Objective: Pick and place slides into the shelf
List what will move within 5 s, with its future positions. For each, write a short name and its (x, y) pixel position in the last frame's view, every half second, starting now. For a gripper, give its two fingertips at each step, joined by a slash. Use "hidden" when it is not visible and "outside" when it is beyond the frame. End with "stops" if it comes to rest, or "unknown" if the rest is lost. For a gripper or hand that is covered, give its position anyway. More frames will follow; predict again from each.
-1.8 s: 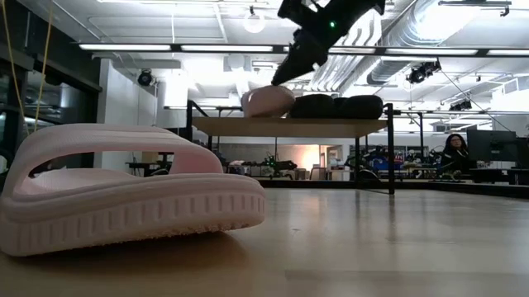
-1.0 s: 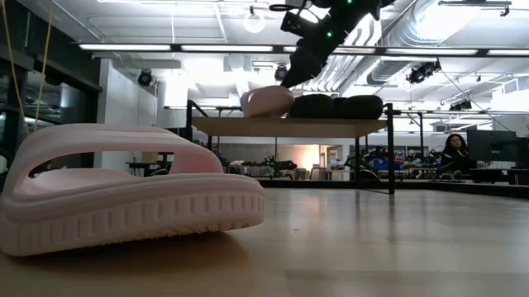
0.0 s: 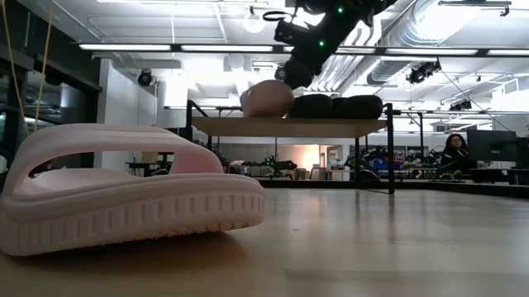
robot's right gripper: (279, 93)/(280, 92) (283, 86)/(283, 86) (281, 93)/(281, 93) (289, 87)/(289, 87) (294, 88)/(294, 88) (280, 97)/(286, 94) (277, 92)/(287, 86) (285, 93)/(295, 88) (246, 64)/(252, 66) (246, 61)/(246, 62) (234, 73)/(234, 73)

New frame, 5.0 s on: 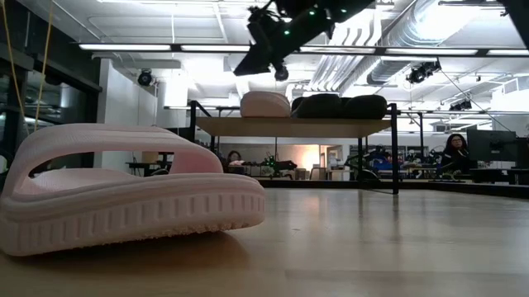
pink slide sandal: (265, 105) (265, 105) (267, 105) (270, 104) (274, 104) (282, 105) stops
wooden shelf with black frame: (294, 140) (294, 140) (296, 140) (298, 140) (301, 140) (305, 140) stops
black slide sandal: (317, 106) (317, 106) (319, 106) (322, 106) (326, 106) (331, 106) stops
black slide sandal: (363, 107) (363, 107) (365, 107) (368, 107) (371, 107) (376, 107) stops
robot's right gripper: (234, 73)/(234, 73) (232, 83)/(232, 83) (241, 90)/(241, 90) (251, 97)/(251, 97) (259, 101)/(259, 101) (273, 92)/(273, 92) (266, 88)/(266, 88) (246, 75)/(246, 75) (233, 60)/(233, 60) (211, 17)/(211, 17) outside

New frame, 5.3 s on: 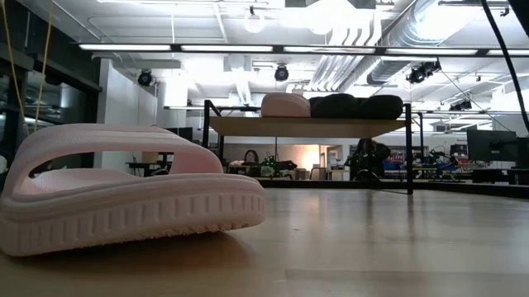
pink slide sandal: (131, 191) (131, 191) (131, 191) (131, 191) (131, 191) (131, 191) (131, 191) (130, 192) (138, 186) (143, 182) (134, 185)
robot's right gripper: outside outside outside (192, 49)/(191, 48) (195, 42)/(192, 39) (163, 96)/(165, 84) (163, 88)/(164, 71) (168, 139)/(165, 112) (157, 156)/(160, 124) (170, 159)/(175, 127) (168, 172)/(174, 146)

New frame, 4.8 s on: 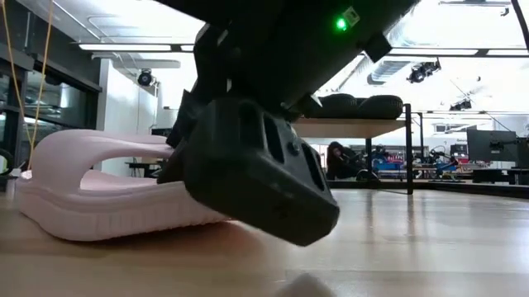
pink slide sandal: (134, 186) (135, 184) (136, 179) (150, 147) (166, 113) (179, 65) (224, 47) (255, 32) (264, 37) (274, 53) (262, 57)
robot's right gripper: (169, 176)/(176, 143) (168, 165)/(168, 163) (171, 160)/(171, 159) (181, 137)/(181, 137) (198, 84)/(198, 84) (200, 29)/(200, 28) (237, 18)/(237, 18) (268, 6)/(268, 6) (275, 11)/(275, 11) (282, 31)/(282, 31) (274, 43)/(274, 43)

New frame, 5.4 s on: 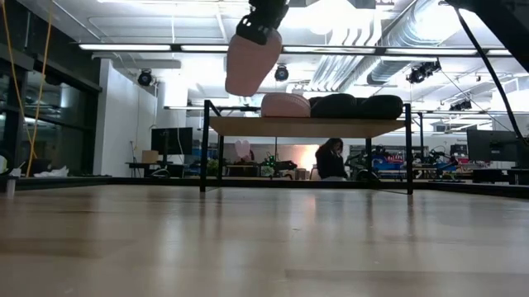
pink slide sandal: (286, 106) (286, 106) (286, 106) (286, 106) (284, 106) (280, 105) (275, 104) stops
pink slide sandal: (252, 61) (250, 71) (248, 81) (245, 90) (240, 93) (234, 95) (226, 99) (221, 103) stops
wooden shelf with black frame: (307, 140) (307, 140) (307, 140) (306, 140) (304, 140) (301, 140) (296, 139) stops
black slide sandal: (333, 106) (333, 106) (333, 106) (333, 106) (331, 106) (328, 105) (324, 105) stops
black slide sandal: (379, 107) (379, 107) (379, 107) (378, 107) (376, 107) (373, 107) (369, 106) stops
robot's right gripper: (264, 42)/(264, 42) (261, 55)/(261, 55) (260, 63)/(260, 63) (255, 73)/(255, 73) (245, 83)/(245, 83) (232, 83)/(232, 83) (223, 90)/(224, 89) (217, 98)/(224, 93) (222, 99)/(231, 90) (221, 81)/(231, 73) (228, 34)/(238, 31)

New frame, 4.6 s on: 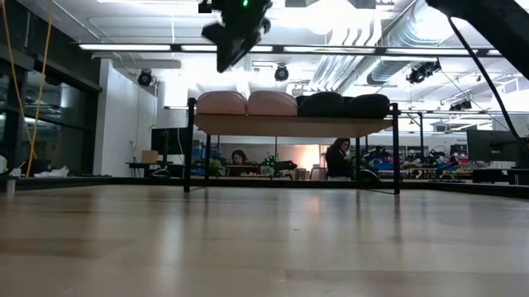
robot's right gripper: (221, 72)/(231, 65) (233, 27)/(242, 25) outside outside outside outside outside outside outside outside outside

